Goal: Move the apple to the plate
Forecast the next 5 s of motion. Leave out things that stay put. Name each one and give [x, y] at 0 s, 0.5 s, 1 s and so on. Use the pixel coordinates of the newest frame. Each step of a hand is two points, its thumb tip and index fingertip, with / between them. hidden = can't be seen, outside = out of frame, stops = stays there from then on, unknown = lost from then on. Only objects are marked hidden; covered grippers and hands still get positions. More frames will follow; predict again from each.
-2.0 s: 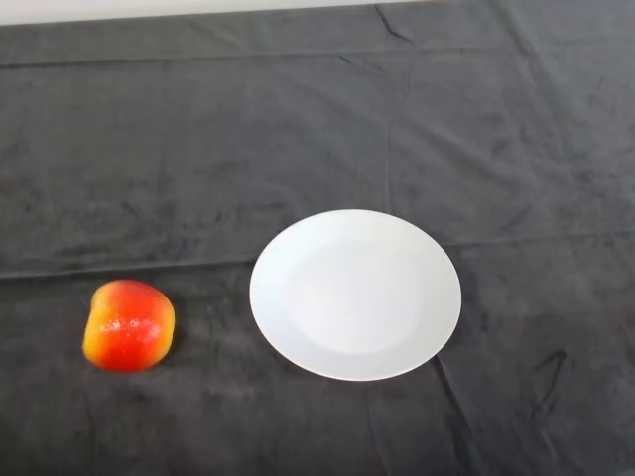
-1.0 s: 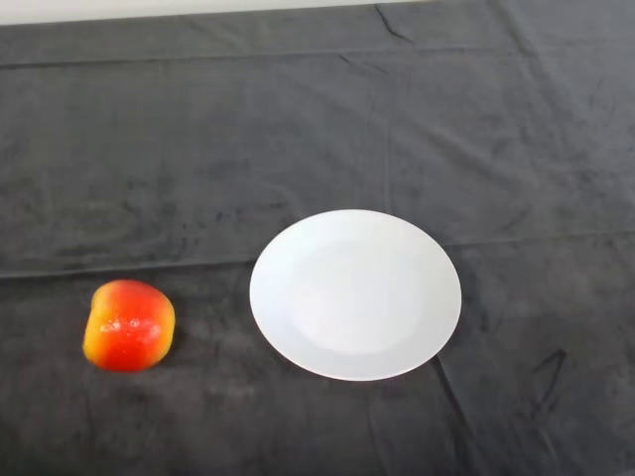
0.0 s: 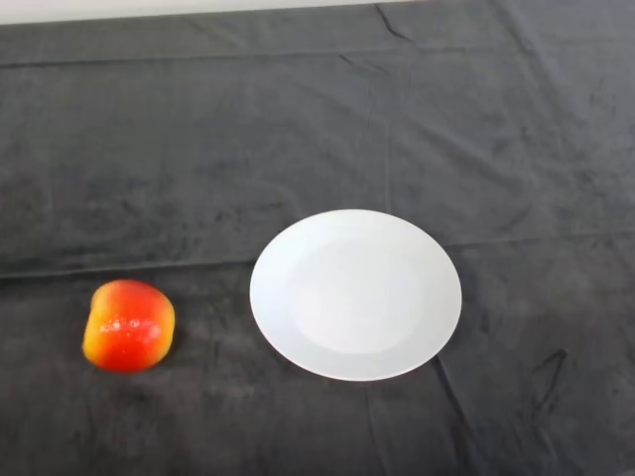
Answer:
red and yellow apple: [129, 325] [129, 325] [129, 325] [142, 322] [142, 322] [149, 325] [149, 320] [155, 307] [164, 278] [217, 267] [290, 255]
black robot hand: outside [62, 247]/[0, 84] [131, 312]/[13, 119] [167, 346]/[90, 153] [185, 373]/[130, 179] [189, 405]/[155, 209] [183, 380]/[193, 274] [189, 367]/[199, 264] [200, 339]/[207, 234] [252, 329]/[264, 222] [311, 320]/[343, 218]

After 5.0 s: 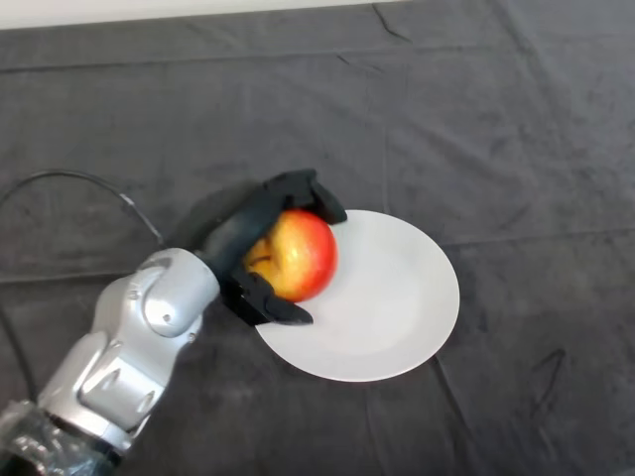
red and yellow apple: [290, 255] [336, 284] [349, 288] [369, 266] [377, 285] [380, 275] [381, 279] [369, 272] [379, 274] [378, 270] [373, 273]
black robot hand: [311, 320]/[343, 218] [347, 347]/[392, 256] [355, 353]/[407, 260] [358, 356]/[415, 190] [338, 355]/[397, 178] [275, 282]/[287, 80] [172, 245]/[108, 14] [60, 207]/[0, 0] outside outside outside

